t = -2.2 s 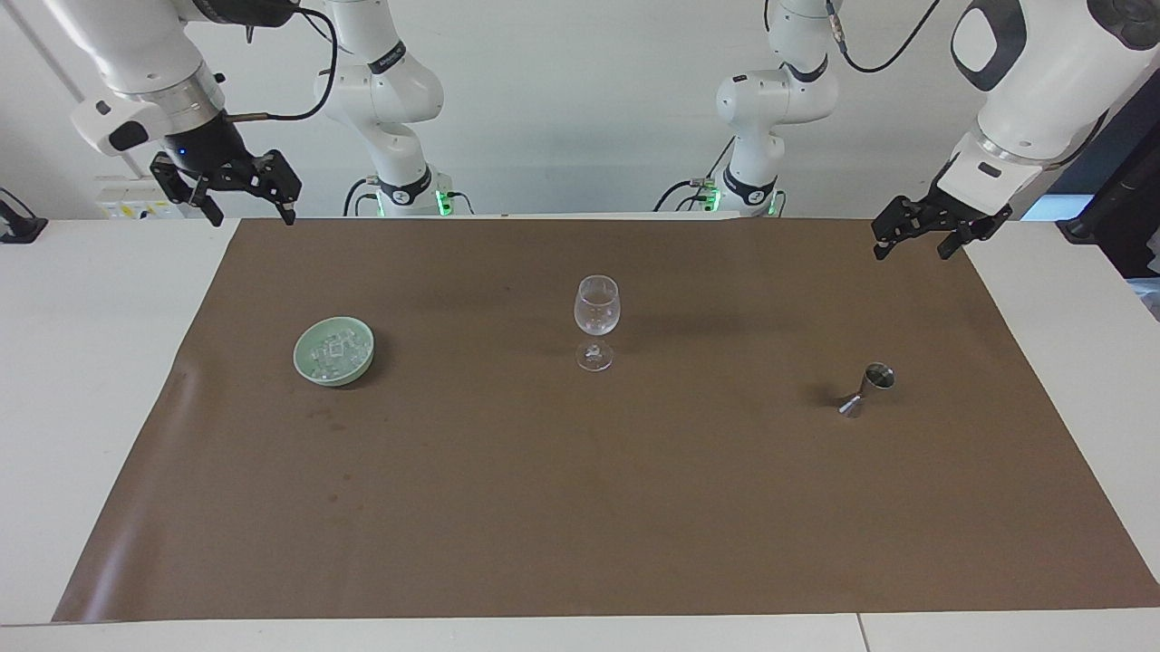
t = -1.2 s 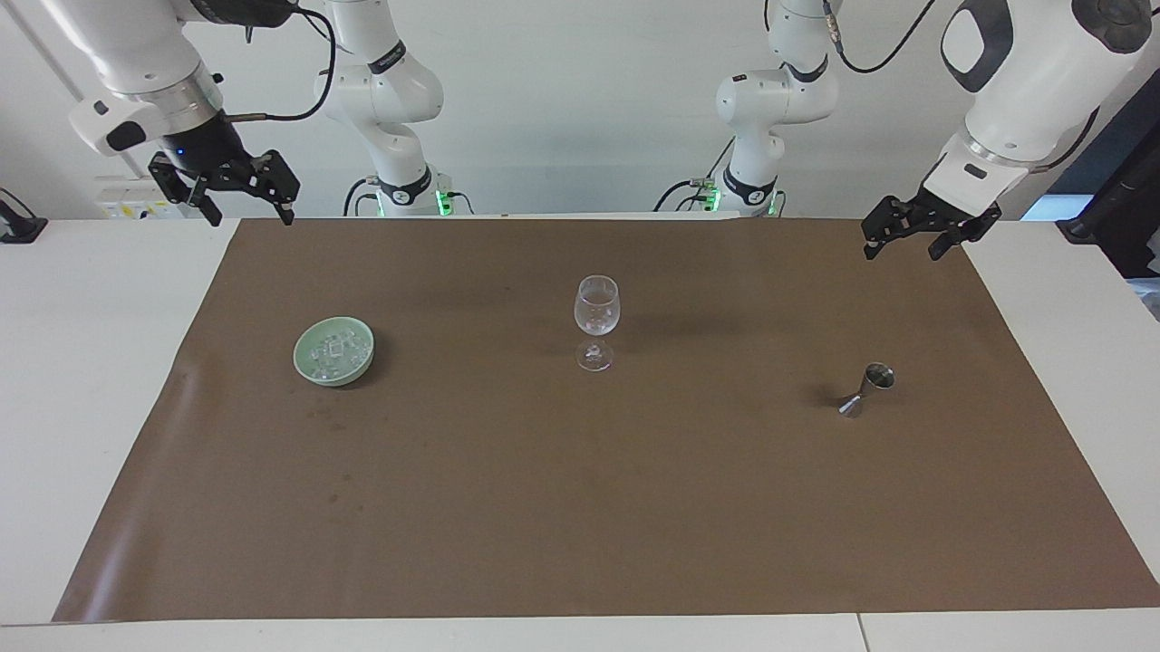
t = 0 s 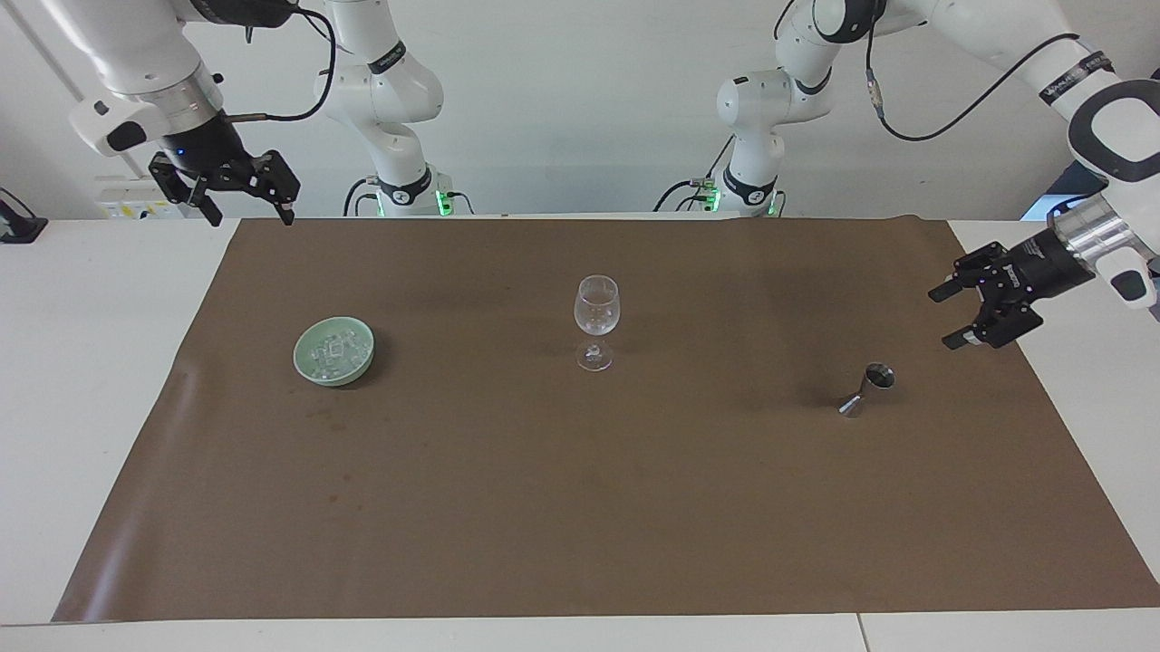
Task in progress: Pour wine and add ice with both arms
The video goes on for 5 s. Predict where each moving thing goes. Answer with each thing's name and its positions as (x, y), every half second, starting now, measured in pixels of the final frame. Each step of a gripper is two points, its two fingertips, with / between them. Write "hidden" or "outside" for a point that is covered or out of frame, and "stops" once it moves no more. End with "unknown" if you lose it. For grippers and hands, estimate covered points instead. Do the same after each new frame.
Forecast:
metal jigger: (866, 389) (866, 389) (866, 389) (866, 389) (866, 389) (866, 389) (866, 389) (866, 389) (864, 388) (853, 364) (784, 302)
robot's left gripper: (942, 338)/(930, 296) (973, 370)/(948, 323) (941, 391)/(914, 345) (914, 383)/(885, 343) (897, 399)/(867, 365) (889, 406)/(857, 374) (880, 411)/(848, 379) (872, 410)/(846, 384) (861, 403)/(852, 394) (859, 383)/(850, 374) (784, 318)/(779, 308)
robot's right gripper: (220, 221)/(287, 221) (220, 221)/(287, 221) (220, 221)/(287, 221) (221, 222)/(288, 221) (250, 262)/(311, 261) (286, 316)/(340, 312) (304, 347)/(349, 343) (315, 350)/(348, 347) stops

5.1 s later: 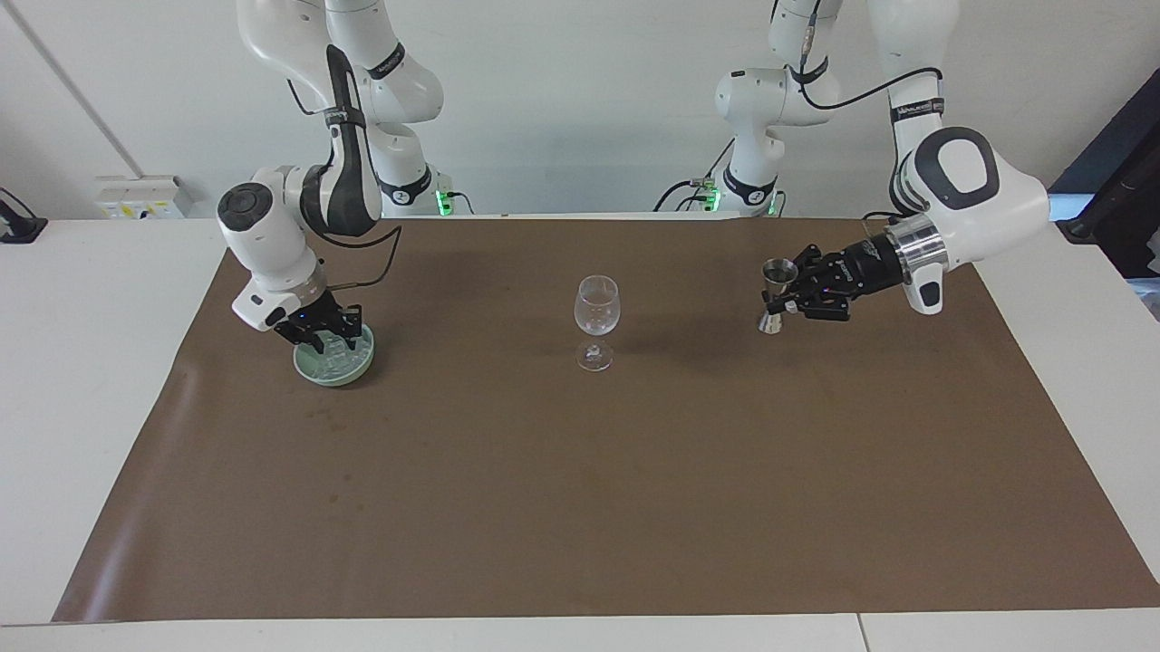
metal jigger: (776, 295) (698, 283) (662, 286) (649, 289) (645, 293) (646, 295) (642, 288) (638, 286) (636, 284) (641, 286) (692, 303)
clear ice cube: (333, 350) (333, 350) (333, 350) (333, 350) (326, 344) (324, 320) (353, 279) (365, 266) (377, 257) (393, 255) (466, 252)
robot's left gripper: (774, 312)/(769, 302) (695, 298)/(693, 287) (662, 304)/(661, 294) (646, 304)/(645, 294) (645, 309)/(645, 299) (649, 310)/(651, 301) (643, 301)/(646, 292) (641, 297)/(645, 290) (636, 295)/(641, 288) (641, 300)/(644, 292) (678, 313)/(679, 304)
robot's right gripper: (322, 351)/(351, 348) (322, 350)/(348, 347) (326, 350)/(344, 348) (329, 350)/(342, 348) (325, 352)/(339, 350) (311, 323)/(326, 320) (346, 276)/(362, 274) (367, 256)/(383, 254) (368, 253)/(384, 252) (384, 251)/(400, 250) (460, 250)/(476, 249)

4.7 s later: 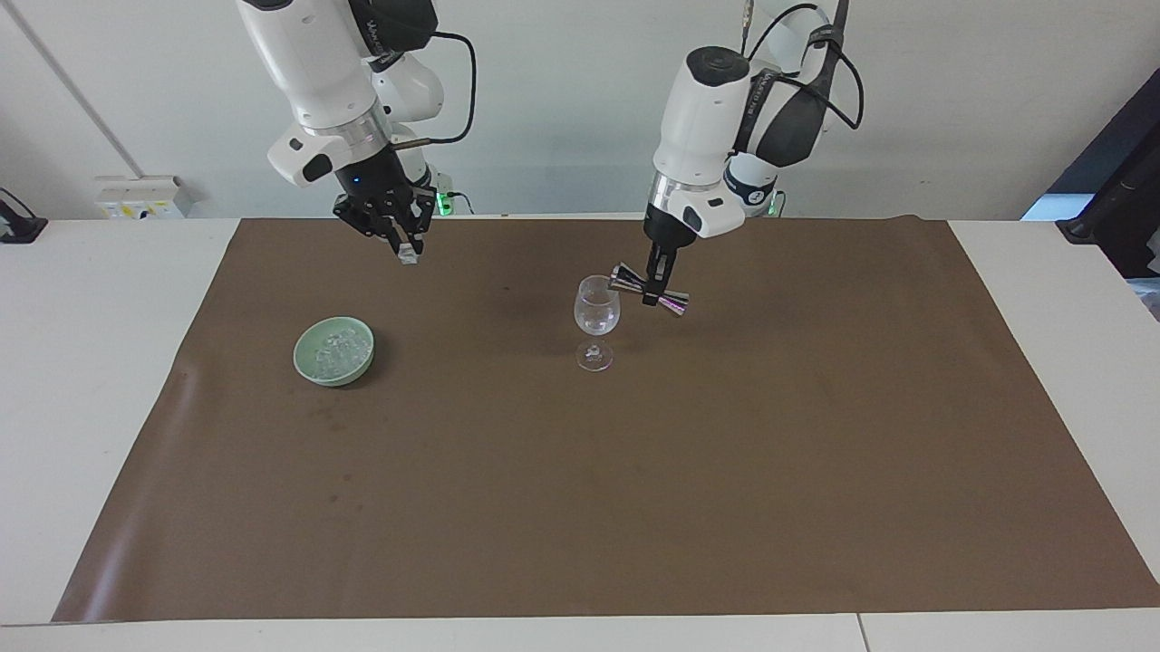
metal jigger: (649, 290) (725, 313) (827, 344) (881, 381) (890, 394) (879, 385) (871, 379) stops
clear ice cube: (408, 254) (510, 250) (587, 281) (597, 284) (597, 313) stops
robot's left gripper: (650, 303)/(652, 295) (729, 330)/(727, 320) (825, 360)/(819, 349) (880, 400)/(871, 388) (886, 409)/(877, 398) (867, 401)/(859, 391) (869, 391)/(856, 377) (893, 392)/(859, 354) (931, 370)/(909, 333) (966, 346)/(963, 313) (937, 313)/(965, 294)
robot's right gripper: (403, 252)/(419, 251) (507, 248)/(523, 247) (582, 280)/(597, 278) (593, 282)/(608, 281) (587, 281)/(614, 279) (521, 269)/(571, 270) (351, 251)/(410, 257) (239, 243)/(300, 245) (213, 219)/(277, 222) (202, 213)/(268, 214) (200, 203)/(266, 204)

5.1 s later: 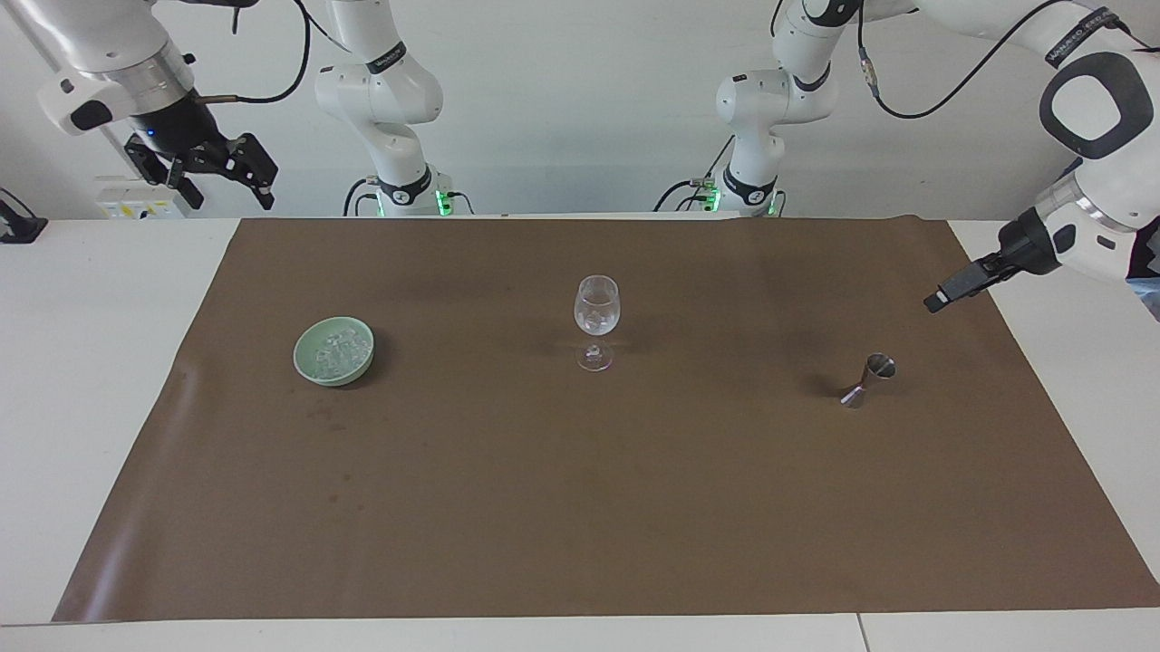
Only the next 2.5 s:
robot's left gripper: (931, 305)/(967, 291) (916, 274)/(972, 271) (909, 231)/(971, 230) (901, 231)/(962, 231) stops

